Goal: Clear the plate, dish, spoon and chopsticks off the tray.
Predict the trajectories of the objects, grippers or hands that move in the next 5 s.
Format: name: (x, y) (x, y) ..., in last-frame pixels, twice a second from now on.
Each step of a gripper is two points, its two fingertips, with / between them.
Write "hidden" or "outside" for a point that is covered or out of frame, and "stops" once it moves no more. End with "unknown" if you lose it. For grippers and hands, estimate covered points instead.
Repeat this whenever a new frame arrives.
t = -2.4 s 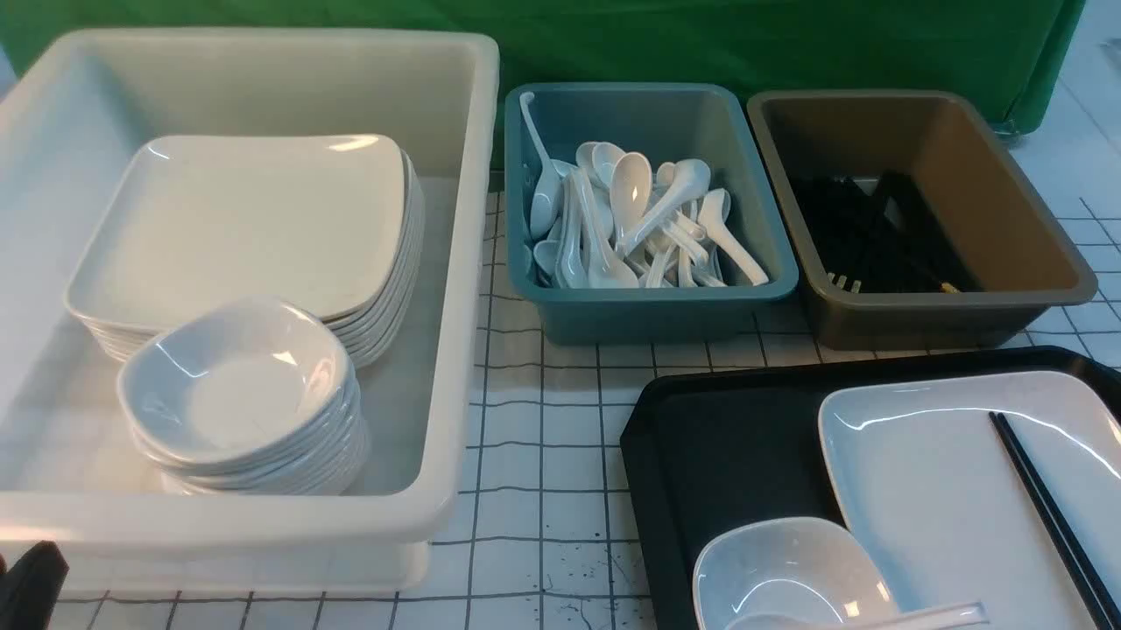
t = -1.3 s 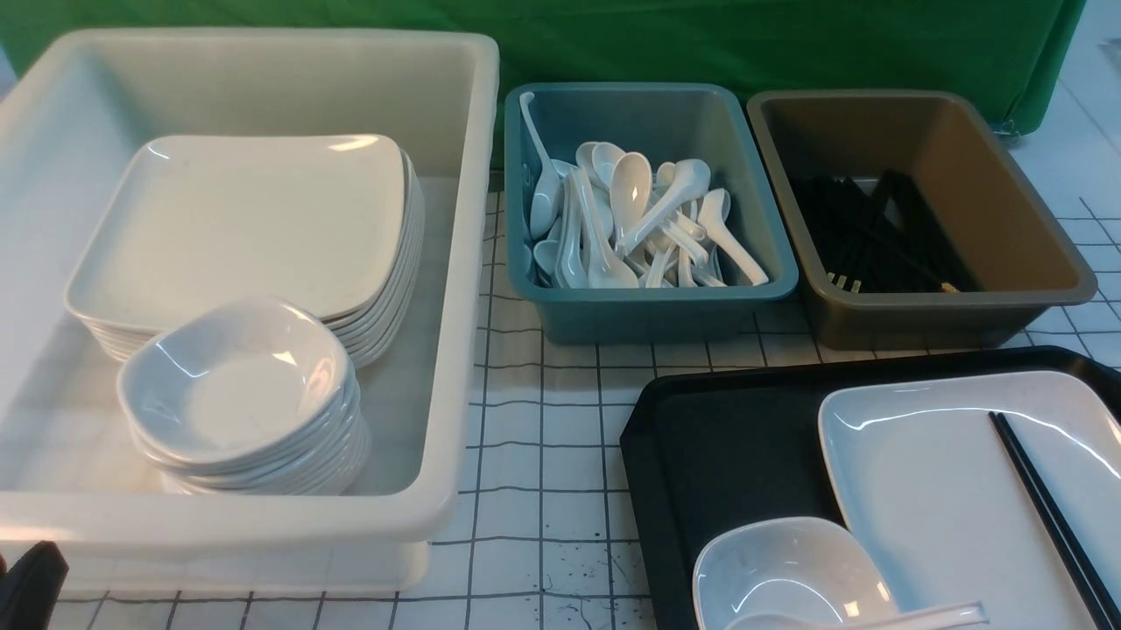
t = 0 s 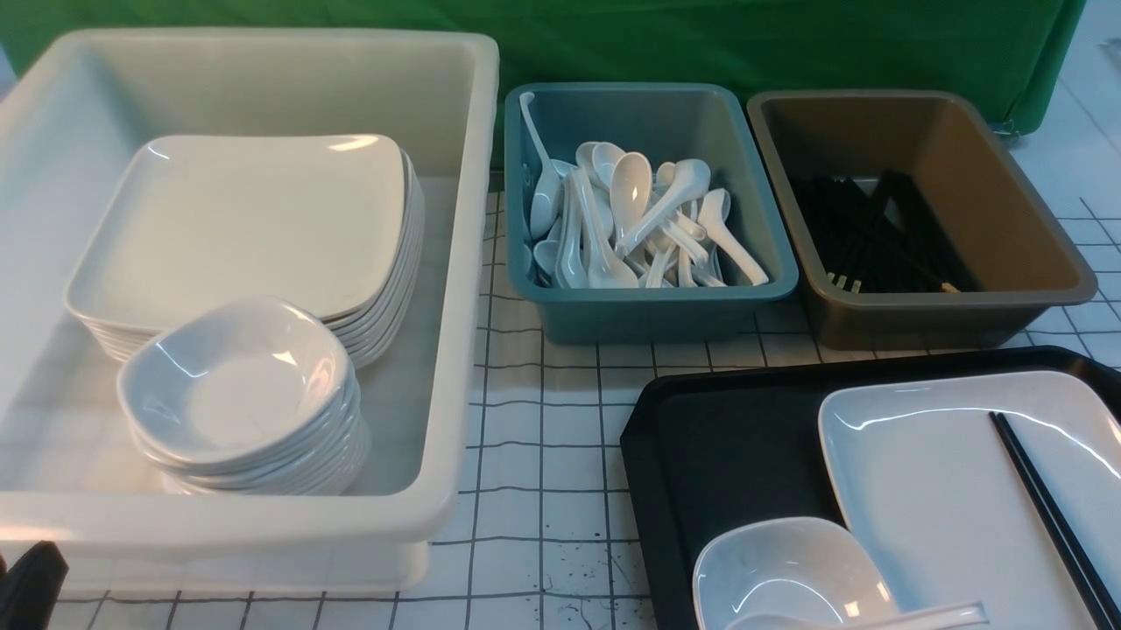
black chopsticks: (1058, 523) (1058, 523) (1058, 523) (1058, 523) (1058, 523) (1049, 523) (1070, 241) (948, 231) (904, 232) stops
robot's right gripper: outside outside outside outside (1043, 512)/(1109, 507) (1054, 540)/(1079, 536) (1066, 231)/(1092, 228) (936, 90)/(958, 87) (949, 212)/(953, 211) outside outside

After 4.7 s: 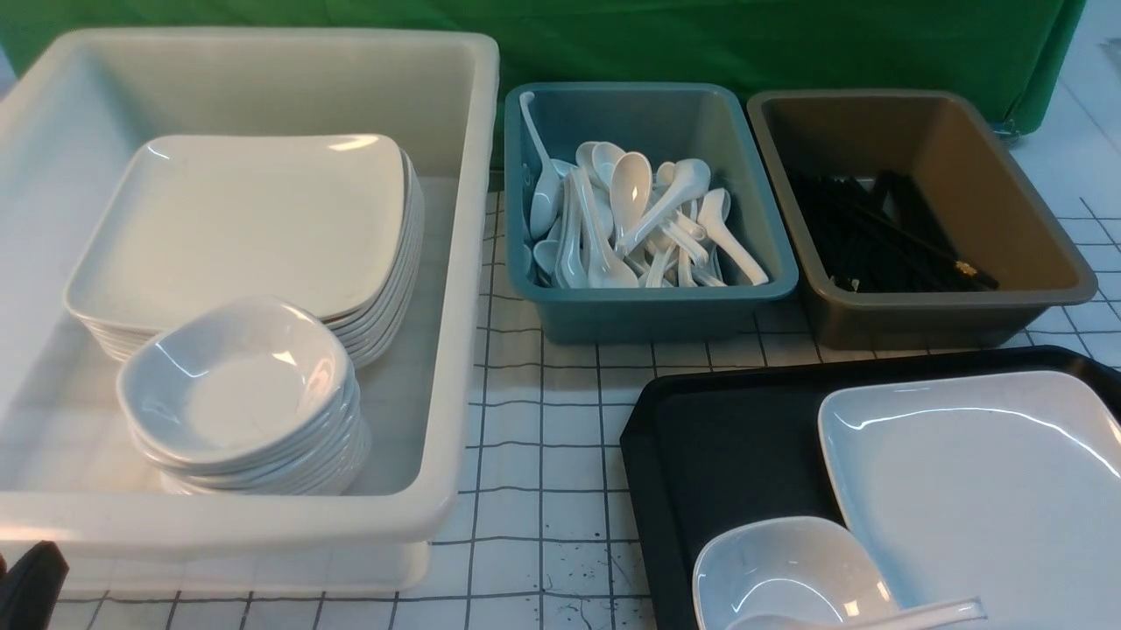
white soup spoon: (862, 623) (862, 623) (862, 623) (862, 623) (862, 623) (862, 623) (862, 623) (862, 623) (862, 623) (858, 621) (842, 530)
robot's left gripper: outside/(43, 554) outside/(3, 499) outside outside (483, 252)/(491, 233) (852, 313)/(861, 312) (524, 20)/(529, 22) (795, 435)/(800, 437) (961, 544)/(1005, 601) (978, 551)/outside (997, 527)/(1003, 542)

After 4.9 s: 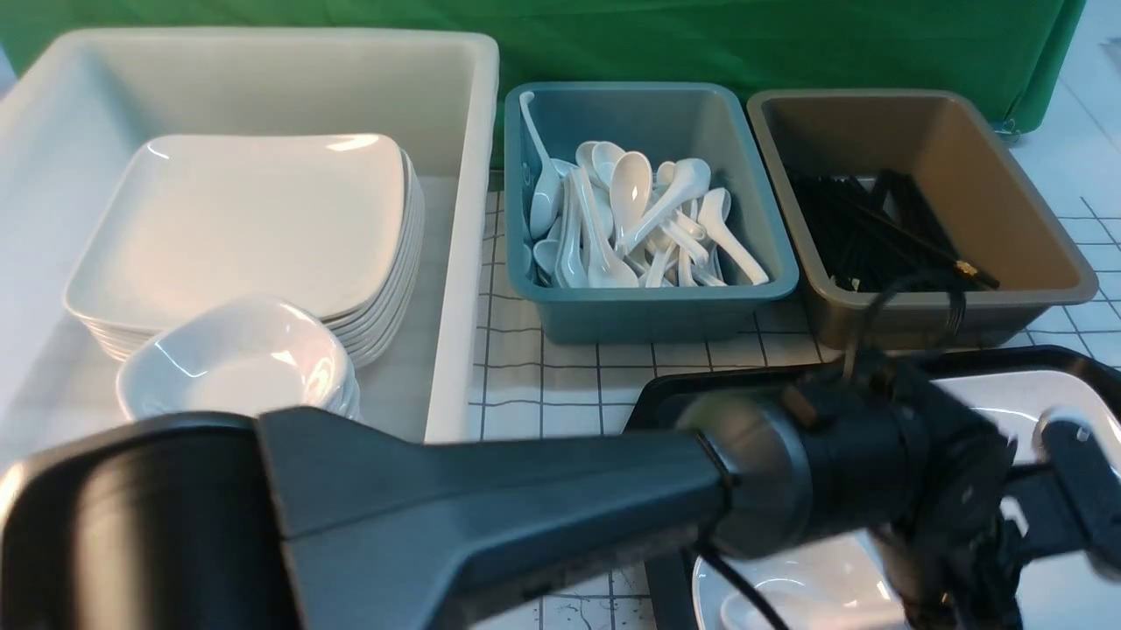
white soup spoon: (841, 614) (750, 275) (605, 173) (599, 234) (599, 234) hidden (599, 234) stops
small white dish: (795, 586) (795, 586) (795, 586) (795, 586) (795, 586) (795, 586) (795, 586) (807, 592) (518, 414) (228, 236) (210, 322)
robot's left gripper: (967, 599)/(973, 614) (831, 92)/(841, 100) outside/(670, 5) (615, 107)/(657, 114) (663, 342)/(664, 342) (755, 513)/(773, 527) (747, 498)/(786, 529) (757, 546)/(767, 553) (719, 108)/(722, 109) (127, 204)/(130, 204) (124, 318)/(128, 316)

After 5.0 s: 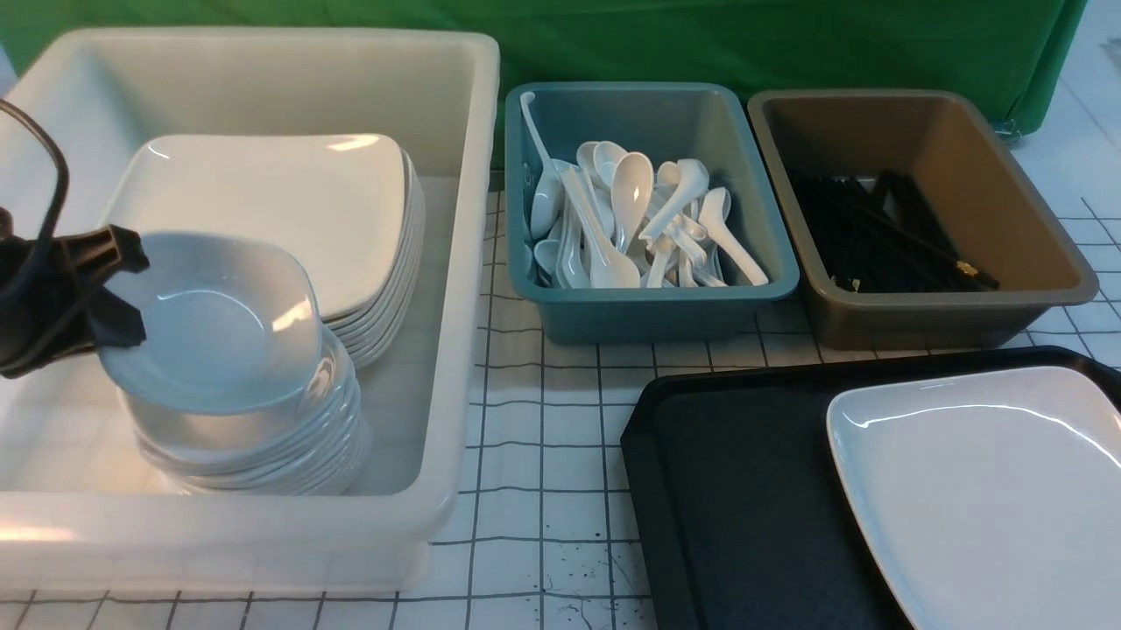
small white dish: (210, 322) (222, 374) (233, 376) (233, 376) (233, 376) (233, 376) (233, 376) (233, 376) (233, 376) (233, 376) hidden
large white square plate: (998, 500) (998, 500) (998, 500) (998, 500) (998, 500) (998, 500) (998, 500) (1002, 500) (1021, 499) (1026, 492) (1035, 448)
robot's left gripper: (124, 318)/(128, 316) (80, 370)/(132, 353) (140, 270)/(182, 255) (514, 404)/(514, 404) (795, 593)/(801, 593) (878, 624)/(947, 627) (856, 614)/(929, 615) (861, 581)/(927, 572) (903, 553)/(968, 546) (919, 536)/(945, 533) (952, 443)/(957, 443)

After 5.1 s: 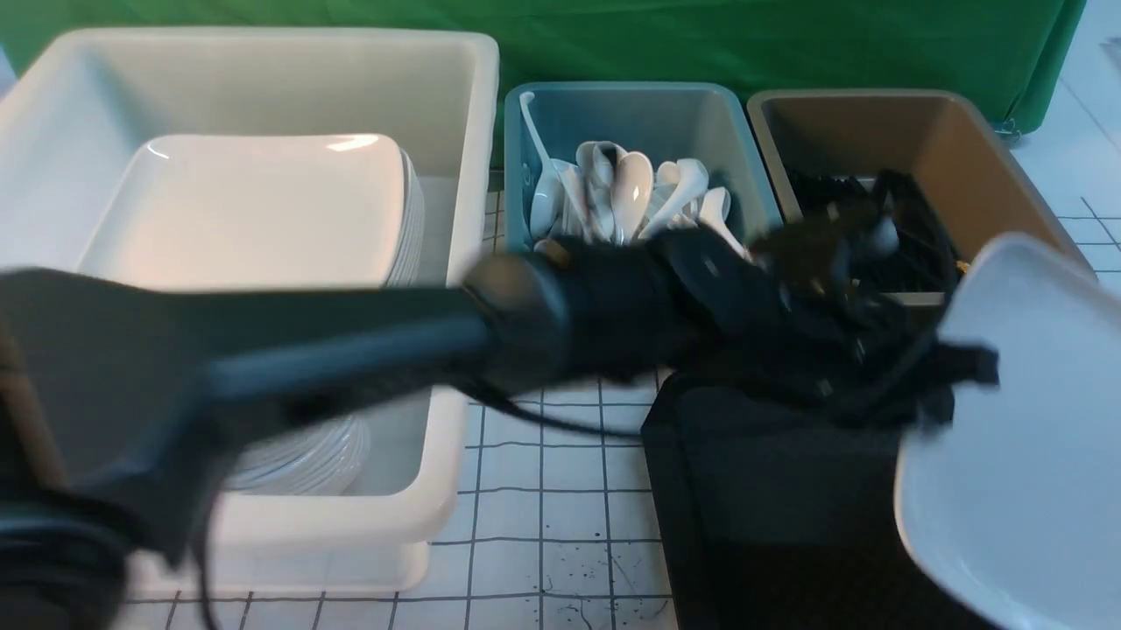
large white square plate: (1037, 437) (657, 63) (170, 70) (183, 130) (228, 177) (240, 178) (235, 198) (238, 207) (241, 215) (241, 221) (239, 225)
robot's left gripper: (940, 396)/(945, 395) outside outside (39, 135)/(41, 132) (94, 175)/(95, 172) (103, 173)/(105, 171) (86, 191)/(110, 173) (36, 133)/(69, 107) (153, 233)/(153, 233) (117, 267)/(117, 267) (26, 214)/(26, 214)

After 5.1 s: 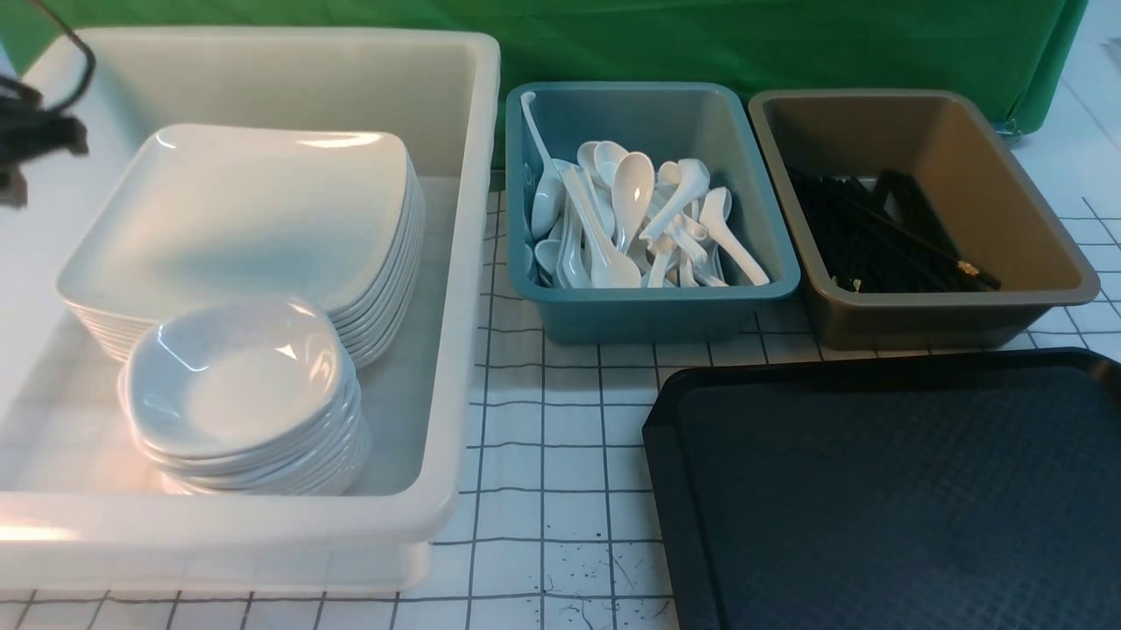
robot's left gripper: (12, 177)/(13, 177) (130, 93)/(131, 93) (145, 175)/(145, 175) (135, 166)/(136, 166) (122, 159)/(123, 159) (122, 159)/(122, 159) (115, 141)/(116, 141) (100, 125)/(101, 125) (112, 155)/(113, 155) (130, 155)/(131, 155) (308, 232)/(309, 232)

